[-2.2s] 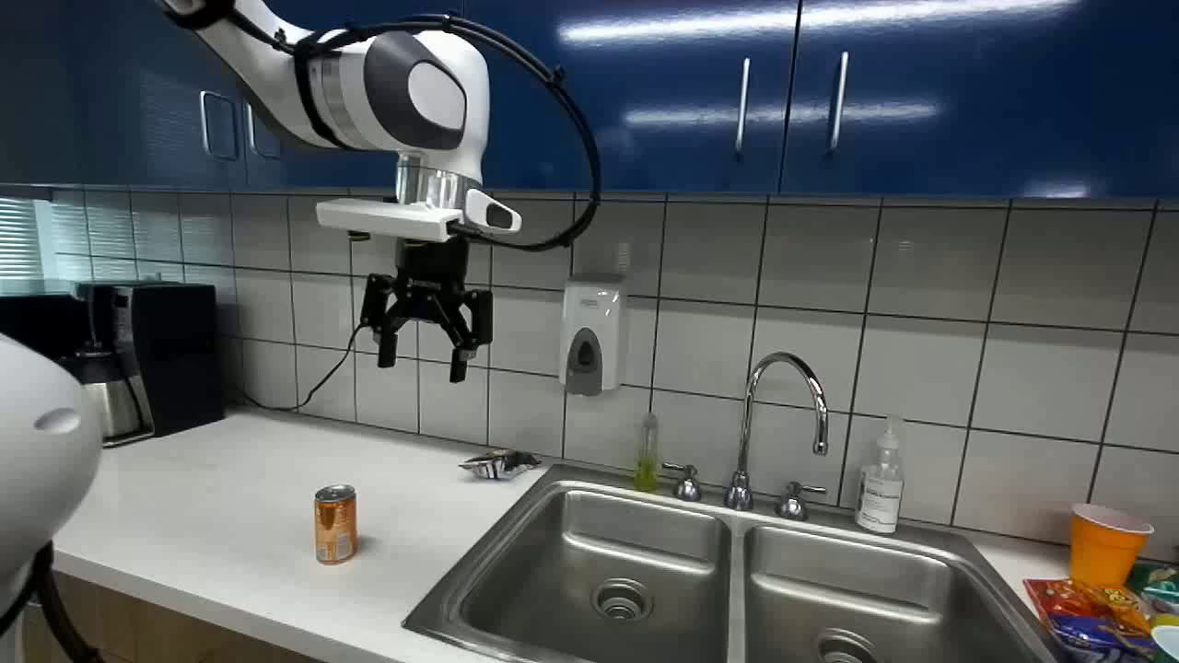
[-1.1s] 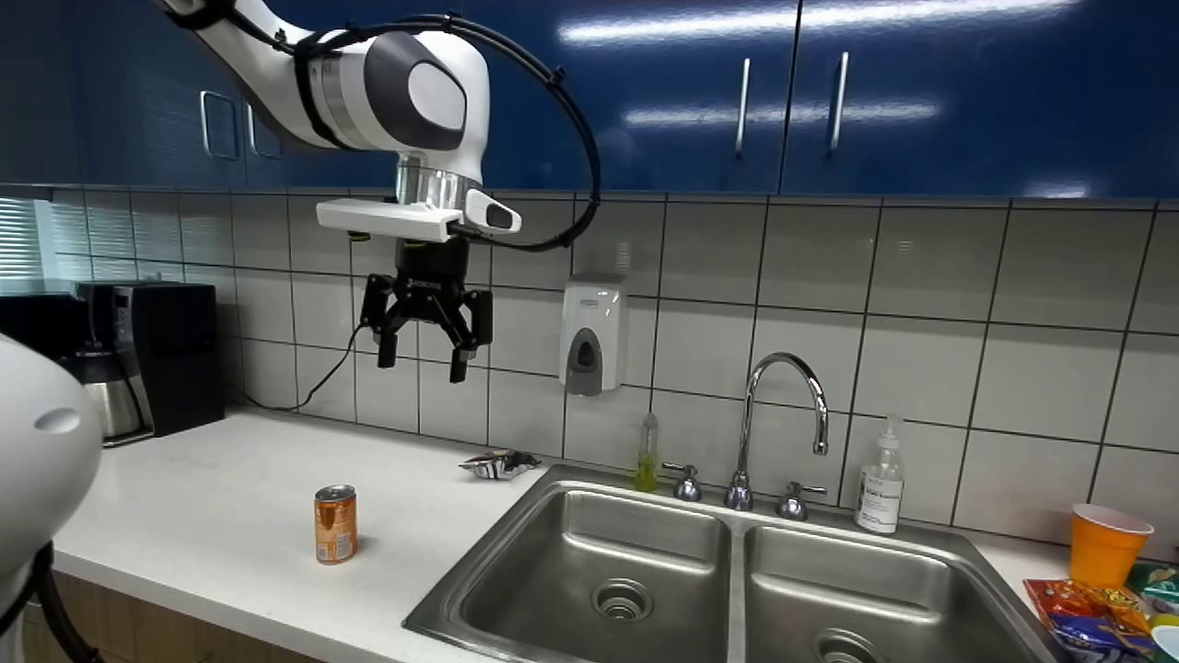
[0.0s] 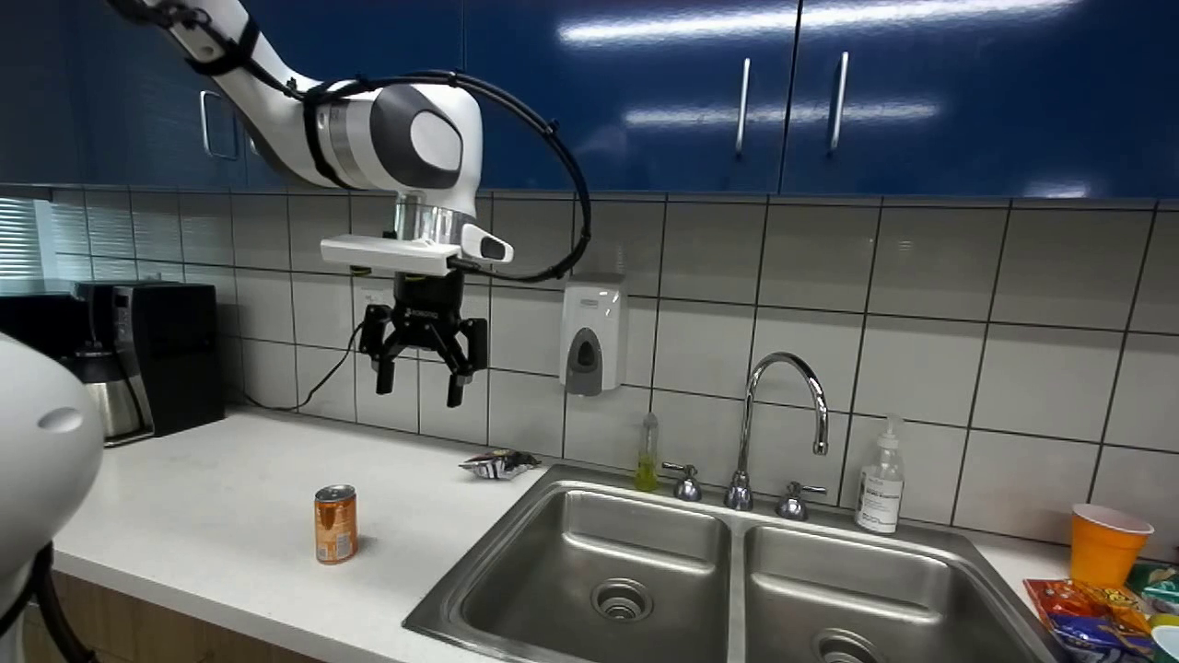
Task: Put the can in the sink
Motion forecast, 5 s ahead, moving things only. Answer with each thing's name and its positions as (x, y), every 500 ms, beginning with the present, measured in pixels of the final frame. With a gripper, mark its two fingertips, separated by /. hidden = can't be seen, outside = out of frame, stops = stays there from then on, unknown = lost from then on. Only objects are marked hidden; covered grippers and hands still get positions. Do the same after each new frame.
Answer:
gripper: (454, 406)/(388, 395) (442, 433)/(377, 425) (427, 444)/(364, 438) (414, 447)/(352, 443) (400, 449)/(340, 446) (381, 444)/(321, 443) (373, 456)/(312, 454) (371, 475)/(309, 475) (369, 484)/(306, 485) (358, 496)/(294, 498) (357, 506)/(293, 509)

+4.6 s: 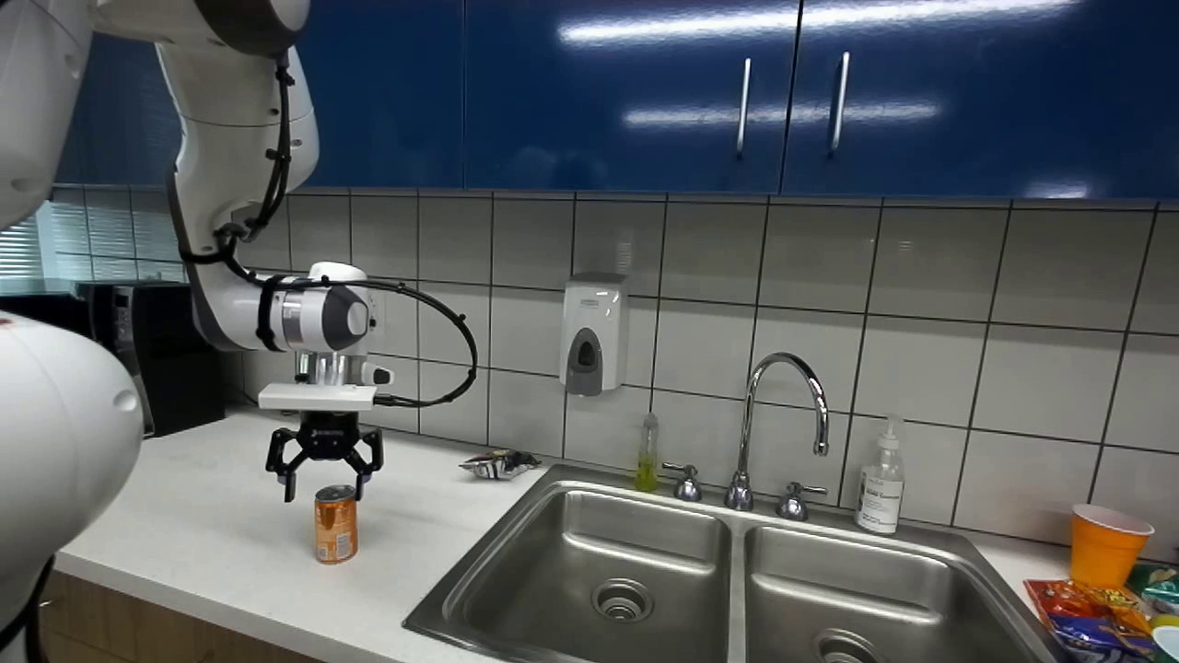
orange soda can: (335, 523) (335, 523) (335, 523) (335, 523) (336, 523) (336, 522) (336, 520) (333, 514) (330, 508) (337, 507) (357, 514)
gripper: (357, 498)/(293, 501) (357, 507)/(293, 511) (357, 511)/(293, 515) (360, 509)/(296, 513) (353, 512)/(308, 515) (353, 511)/(312, 513) (357, 509)/(316, 511) (359, 496)/(319, 498) (354, 491)/(312, 494) (346, 494)/(302, 496) (367, 501)/(323, 502)

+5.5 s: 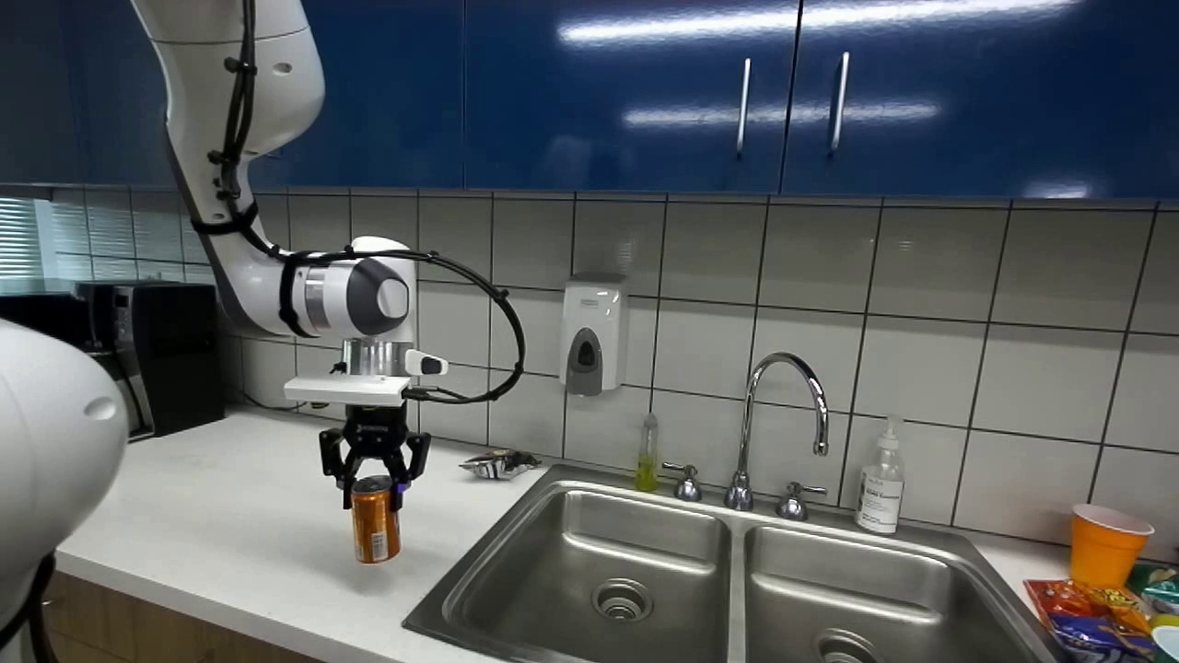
orange soda can: (376, 519) (404, 527) (439, 534) (476, 540) (508, 548) (530, 560) (539, 575) (540, 591) (538, 608) stops
gripper: (395, 509)/(352, 508) (424, 517)/(382, 514) (459, 525)/(418, 519) (495, 532)/(456, 523) (528, 539)/(491, 530) (548, 555)/(511, 544) (556, 572)/(521, 561) (557, 589)/(523, 578) (554, 603)/(521, 592) (551, 612)/(518, 600) (551, 616)/(518, 605)

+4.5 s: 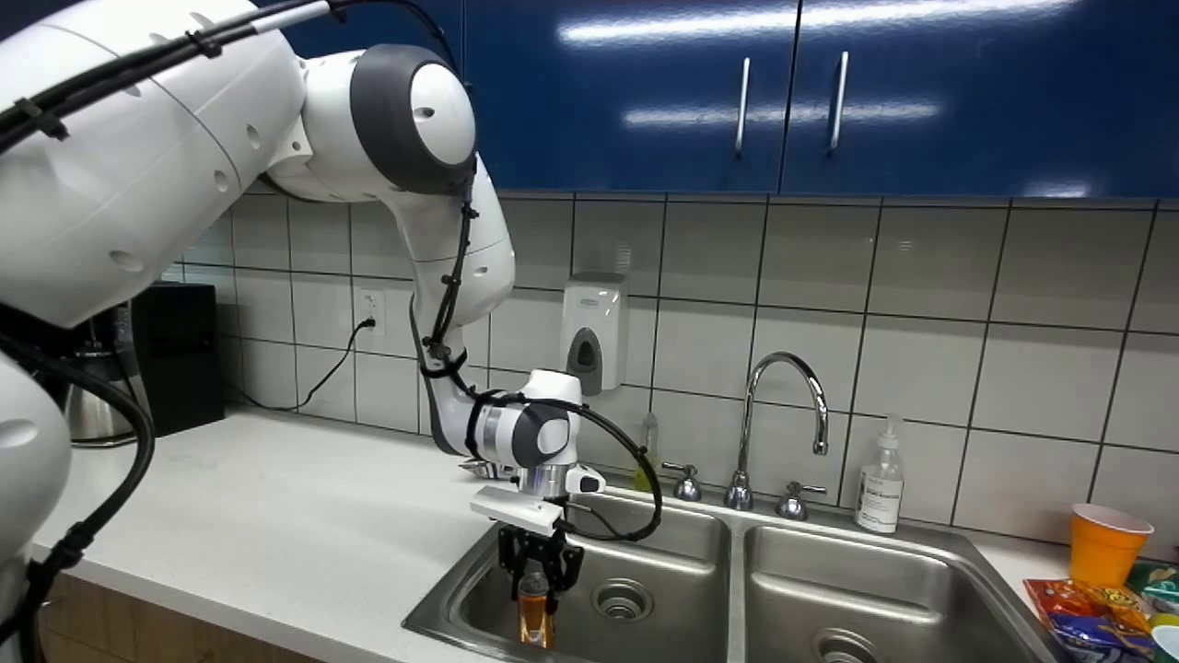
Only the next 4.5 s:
gripper: (551, 612)/(518, 601) (551, 617)/(518, 605) (551, 617)/(518, 606) (557, 617)/(511, 601) (558, 611)/(510, 595) (557, 585)/(509, 570) (549, 581)/(499, 565) (533, 571)/(481, 556) (508, 554)/(452, 541) (478, 539)/(420, 526)

